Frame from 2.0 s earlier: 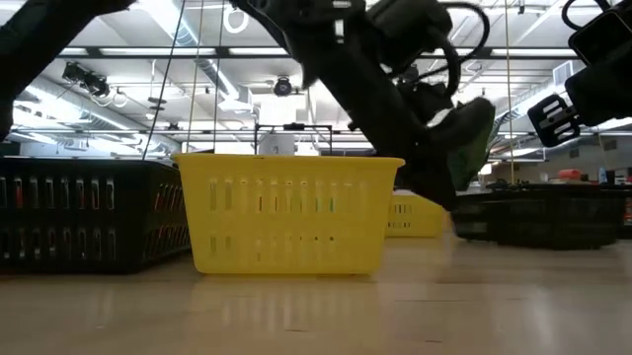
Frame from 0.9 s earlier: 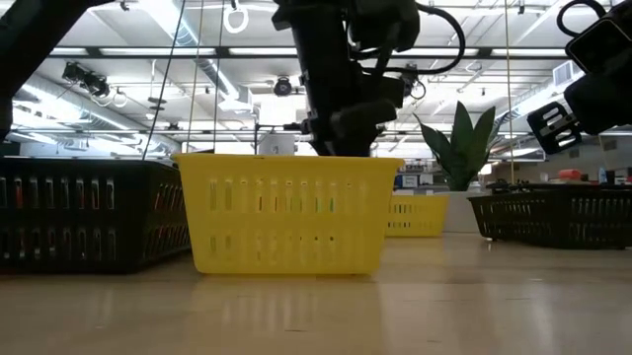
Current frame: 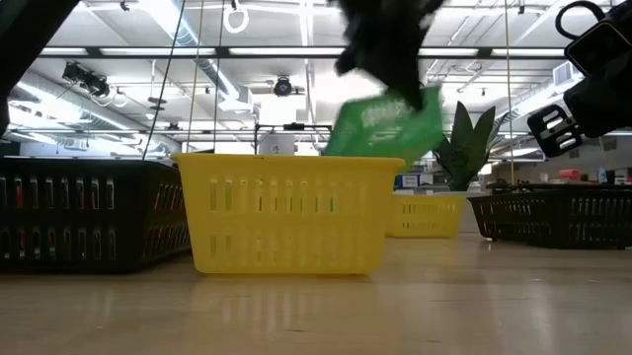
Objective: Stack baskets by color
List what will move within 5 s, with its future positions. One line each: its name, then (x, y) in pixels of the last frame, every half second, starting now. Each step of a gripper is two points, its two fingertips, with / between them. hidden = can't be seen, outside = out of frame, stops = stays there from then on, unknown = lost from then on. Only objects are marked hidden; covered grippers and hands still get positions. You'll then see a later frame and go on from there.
green plastic basket: (383, 132) (502, 121) (462, 163) (474, 168) (491, 216) (488, 216) (481, 216) (499, 215) (490, 213) (481, 211) (482, 216)
yellow plastic basket: (288, 214) (288, 214) (268, 213) (270, 213) (271, 213) (271, 213) (271, 213) (271, 213) (268, 213) (266, 213) (274, 213)
robot's left gripper: (419, 111)/(420, 110) (558, 64)/(561, 62) (512, 120)/(516, 119) (515, 131)/(525, 128) (541, 82)/(607, 41) (454, 201)/(457, 201) (460, 222)/(461, 222) (495, 202)/(497, 201) (552, 140)/(553, 139) (406, 210)/(407, 210) (403, 191)/(404, 190)

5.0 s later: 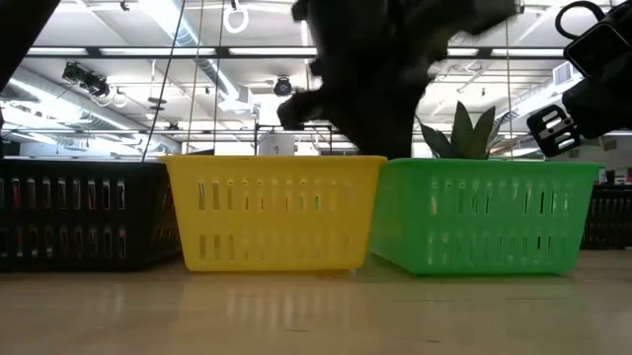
orange plastic basket: hidden hidden hidden hidden hidden hidden hidden hidden hidden (262, 164) (389, 55)
robot's left gripper: (403, 191)/(404, 190) (420, 161)/(421, 160) (372, 147)/(374, 148) (304, 178)/(304, 178) (251, 114)/(253, 114) (132, 129)/(152, 132) (166, 170)/(191, 167) (258, 174)/(272, 175) (267, 206)/(275, 213) (280, 181)/(281, 182) (411, 24)/(410, 23)
robot's right gripper: (571, 102)/(565, 106) (571, 102)/(565, 106) (573, 102)/(566, 106) (585, 99)/(578, 103) (573, 102)/(567, 106) (574, 104)/(567, 107) (570, 101)/(564, 104) (569, 96)/(563, 99) (572, 100)/(566, 104) (572, 102)/(566, 106) (624, 70)/(614, 75)

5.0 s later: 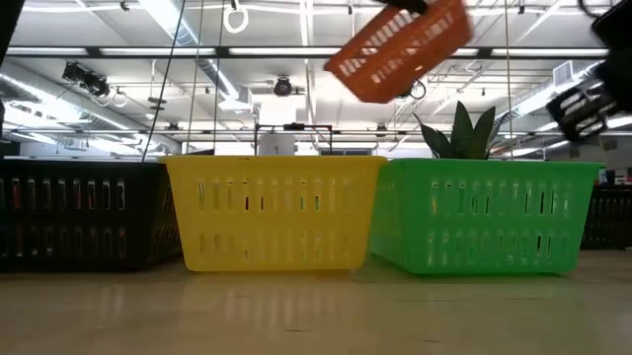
green plastic basket: (482, 216) (482, 216) (479, 213) (471, 206) (473, 212) stops
orange plastic basket: (400, 45) (554, 54) (618, 108) (606, 144) (619, 187) (628, 218) (628, 218) (628, 218) (628, 217) (626, 212) (628, 217)
robot's left gripper: (423, 13)/(423, 12) outside outside outside outside outside outside outside stops
robot's right gripper: outside/(630, 60) outside outside outside outside outside outside outside outside outside outside

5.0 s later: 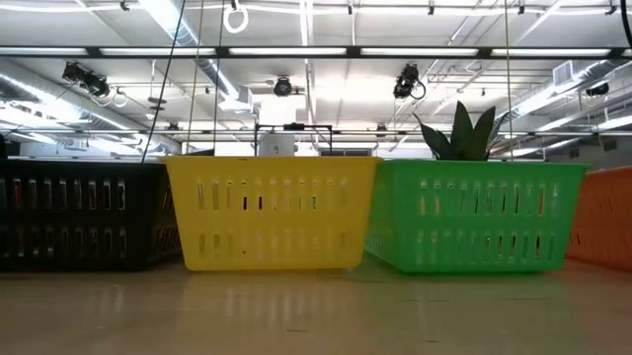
orange plastic basket: (628, 218) (626, 209) (624, 200) (623, 201) (622, 203) (620, 209) (619, 214) stops
robot's left gripper: outside outside outside outside outside outside (401, 163)/(402, 163) (409, 184)/(410, 183) (411, 183)/(412, 183) (414, 139)/(416, 138) (316, 69)/(318, 69)
robot's right gripper: outside outside outside outside outside outside outside (629, 214)/(629, 214) (619, 216)/(619, 216) outside (597, 114)/(594, 114)

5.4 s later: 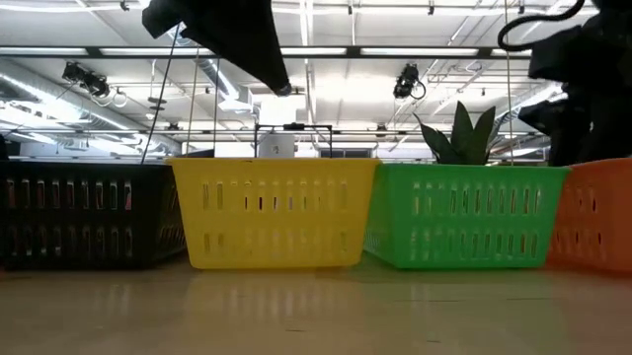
black plastic basket: hidden hidden hidden hidden hidden (361, 79) (359, 85) (357, 93) (354, 106) (263, 108) (146, 77)
robot's left gripper: (283, 86)/(286, 86) (286, 81)/(288, 81) (289, 80)/(290, 80) (311, 70)/(312, 69) (308, 4)/(309, 3) outside (371, 24)/(380, 23) (361, 44)/(363, 43) (341, 57)/(341, 57) (278, 36)/(277, 36) outside
robot's right gripper: (576, 179)/(554, 178) (574, 161)/(553, 162) (601, 199)/(579, 194) (576, 206)/(575, 205) (484, 94)/(483, 94) (410, 80)/(410, 80) (399, 94)/(399, 94) (402, 94)/(401, 95) (400, 92)/(399, 93) (462, 56)/(451, 58) (556, 49)/(538, 59)

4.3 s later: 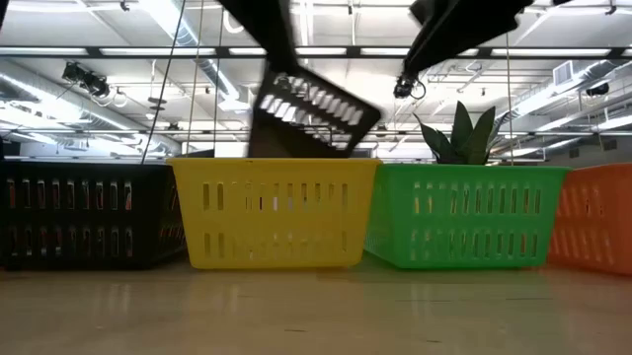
black plastic basket: (310, 120) (193, 89) (96, 81) (82, 139) (69, 168) (77, 204) stops
red plastic basket: hidden hidden hidden hidden hidden hidden hidden hidden hidden (170, 166) (85, 86)
robot's left gripper: (298, 74)/(298, 74) outside outside (42, 70)/(15, 71) outside (50, 123)/(49, 123) (153, 59)/(154, 59) (133, 146)/(144, 151) (116, 200)/(125, 204) (173, 151)/(175, 151) (132, 9)/(134, 8)
robot's right gripper: (419, 68)/(411, 70) (541, 68)/(525, 74) (556, 24)/(537, 36) (558, 20)/(539, 33) (562, 19)/(541, 32) (562, 20)/(542, 33) (562, 21)/(542, 33) (569, 58)/(548, 67) (569, 88)/(546, 94) (568, 83)/(544, 89) (570, 82)/(547, 88)

